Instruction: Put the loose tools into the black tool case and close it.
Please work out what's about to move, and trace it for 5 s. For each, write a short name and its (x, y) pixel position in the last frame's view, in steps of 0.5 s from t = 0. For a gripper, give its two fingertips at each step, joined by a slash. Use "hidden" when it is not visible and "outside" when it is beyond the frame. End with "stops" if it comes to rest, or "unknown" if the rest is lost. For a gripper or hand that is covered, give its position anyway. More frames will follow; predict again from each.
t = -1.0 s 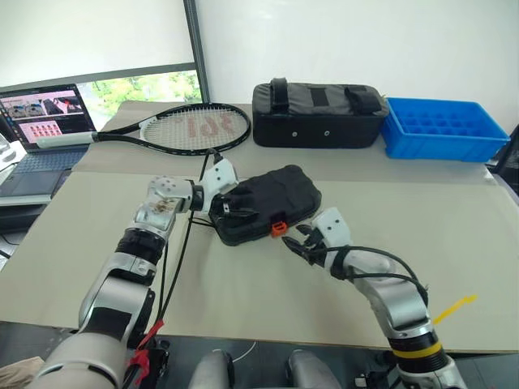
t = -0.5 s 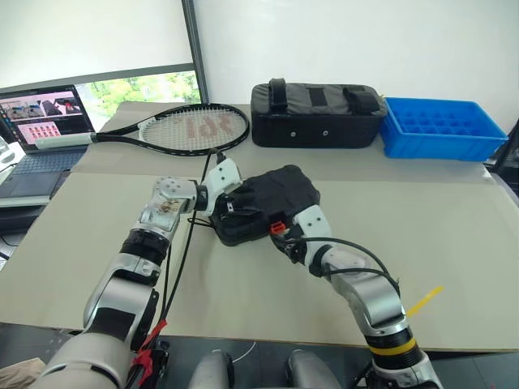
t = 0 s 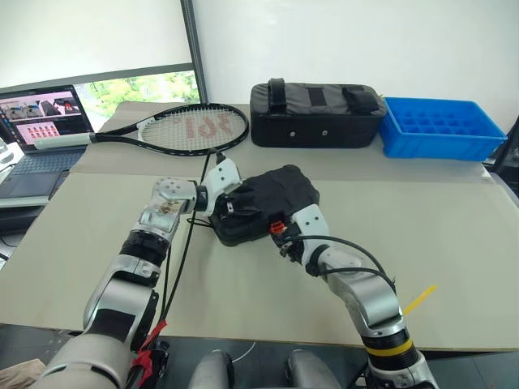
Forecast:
right gripper: (270, 233)/(281, 224) (271, 232)/(283, 224) (272, 232)/(283, 223) (271, 232)/(282, 222) (271, 230)/(282, 220) (271, 228)/(282, 218) (271, 227)/(282, 217) (272, 226)/(283, 216) (275, 223)/(284, 215) (279, 224)/(287, 216) (276, 230)/(284, 218)

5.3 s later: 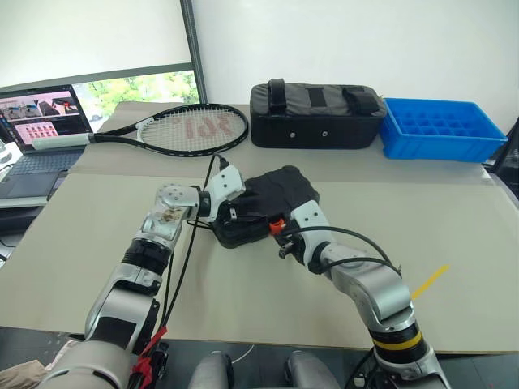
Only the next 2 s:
left gripper: (267, 216)/(259, 194) (264, 216)/(257, 193) (265, 216)/(258, 194) (247, 224)/(237, 203) (216, 241)/(197, 214)
right gripper: (274, 234)/(283, 220) (269, 224)/(278, 213) (265, 215)/(274, 205) (293, 218)/(306, 205) (325, 232)/(345, 210)

